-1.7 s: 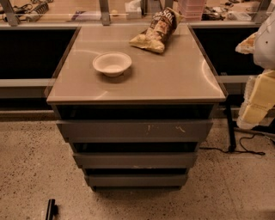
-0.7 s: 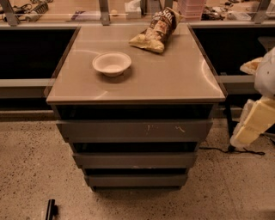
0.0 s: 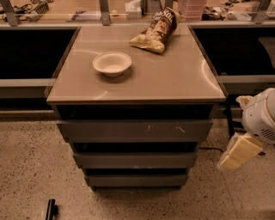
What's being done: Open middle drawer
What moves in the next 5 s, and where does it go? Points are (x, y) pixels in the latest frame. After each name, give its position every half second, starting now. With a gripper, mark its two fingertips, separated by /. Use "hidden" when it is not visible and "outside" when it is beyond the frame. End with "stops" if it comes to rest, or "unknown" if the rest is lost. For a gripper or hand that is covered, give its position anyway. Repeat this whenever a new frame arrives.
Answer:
robot gripper: (237, 99)/(220, 168) (236, 126)/(211, 187) (229, 142)/(207, 187) (218, 152)/(204, 179) (207, 162)/(202, 170) (207, 163)/(203, 169) (207, 164)/(204, 168) (206, 164)/(204, 167) (203, 163)/(201, 165) (200, 161)/(198, 163) (198, 158)/(196, 160)

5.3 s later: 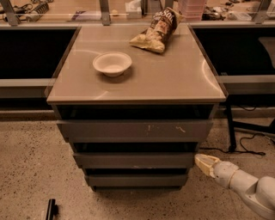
robot gripper: (197, 155)/(195, 157) (189, 149)/(187, 151) (183, 147)/(182, 149) (179, 147)/(178, 150) (175, 146)/(173, 149) (170, 144)/(168, 146) (165, 142)/(163, 144) (165, 143)/(164, 145) (166, 146)/(165, 148) (167, 149)/(166, 152) (170, 154)/(168, 156)

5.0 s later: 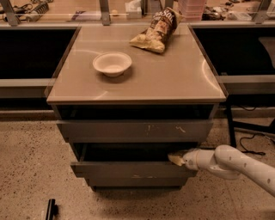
gray drawer: (135, 162) (135, 164) (135, 165) (135, 166) (135, 168) (135, 170) (135, 173) (135, 175) stops
robot gripper: (170, 154)/(168, 156) (169, 156)/(168, 159) (168, 159)/(167, 162) (167, 163)/(166, 165) (165, 167)/(164, 170) (164, 170)/(164, 173) (164, 174)/(163, 177) (165, 181)/(164, 183) (165, 184)/(165, 187) (172, 175)/(171, 178) (174, 172)/(174, 175)

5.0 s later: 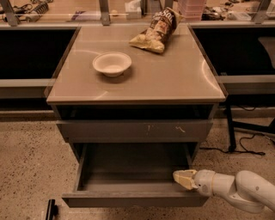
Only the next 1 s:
robot gripper: (174, 172)/(174, 175) (176, 172)/(173, 177) (178, 170)/(168, 181)

